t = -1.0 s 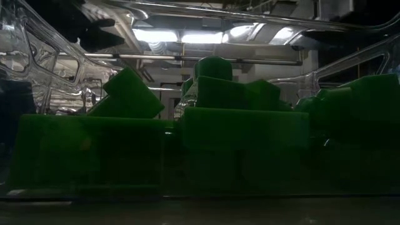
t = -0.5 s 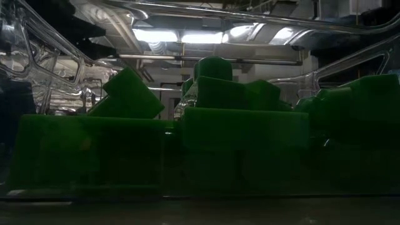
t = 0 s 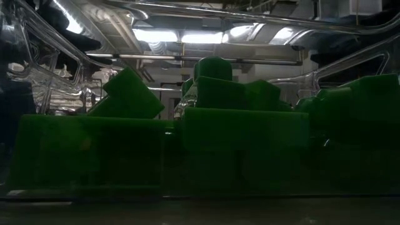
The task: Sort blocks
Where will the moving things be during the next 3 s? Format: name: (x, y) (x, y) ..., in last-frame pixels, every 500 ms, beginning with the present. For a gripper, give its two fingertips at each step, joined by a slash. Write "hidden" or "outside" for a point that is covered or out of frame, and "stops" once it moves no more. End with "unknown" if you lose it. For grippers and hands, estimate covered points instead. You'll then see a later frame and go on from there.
robot's right gripper: (312, 55)/(310, 55) (309, 64)/(308, 64) stops

